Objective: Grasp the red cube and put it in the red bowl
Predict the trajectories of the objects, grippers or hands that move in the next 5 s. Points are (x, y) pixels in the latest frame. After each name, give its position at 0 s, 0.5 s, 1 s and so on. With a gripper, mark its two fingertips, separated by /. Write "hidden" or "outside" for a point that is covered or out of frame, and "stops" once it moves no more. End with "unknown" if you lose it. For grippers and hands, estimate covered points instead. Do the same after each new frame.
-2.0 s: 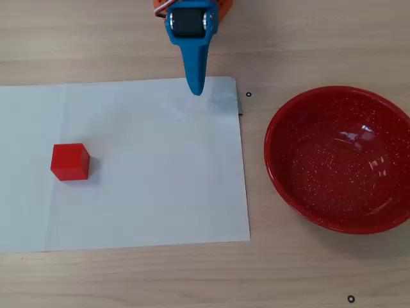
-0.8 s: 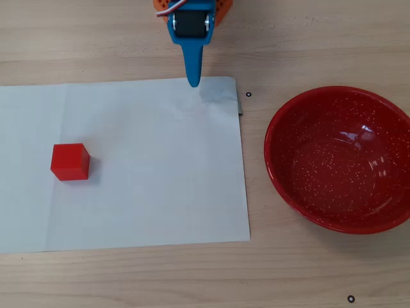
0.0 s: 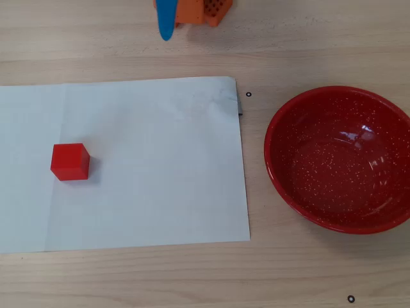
red cube: (70, 162) (70, 162) (70, 162) (70, 162) (70, 162) (70, 162) (70, 162) (70, 162) (70, 162) (69, 159) (72, 146)
blue gripper: (166, 40)/(167, 35) (127, 77)/(131, 55) (89, 114)/(95, 75) (51, 151)/(59, 95) (62, 176)/(74, 106) (73, 189)/(84, 116) (75, 207)/(84, 133) (74, 213)/(82, 140) (71, 211)/(76, 143) (72, 186)/(73, 143) (75, 167)/(75, 131)

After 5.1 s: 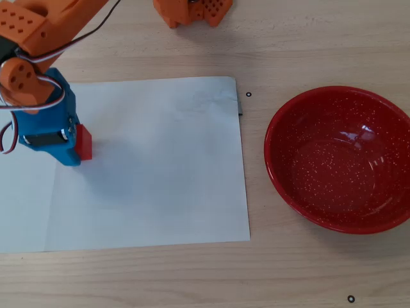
red cube: (72, 142) (61, 132) (123, 109) (241, 81) (324, 60) (334, 123) (337, 183) (336, 171) (335, 160) stops
blue gripper: (76, 164)/(76, 128) (64, 157)/(65, 120) (129, 137)/(123, 99) (254, 107)/(233, 68) (342, 83)/(314, 48) (354, 105)/(322, 74) (336, 103)/(303, 77) (275, 88)/(257, 72) (215, 74)/(211, 66) (201, 81)/(201, 76) (200, 94)/(199, 89)

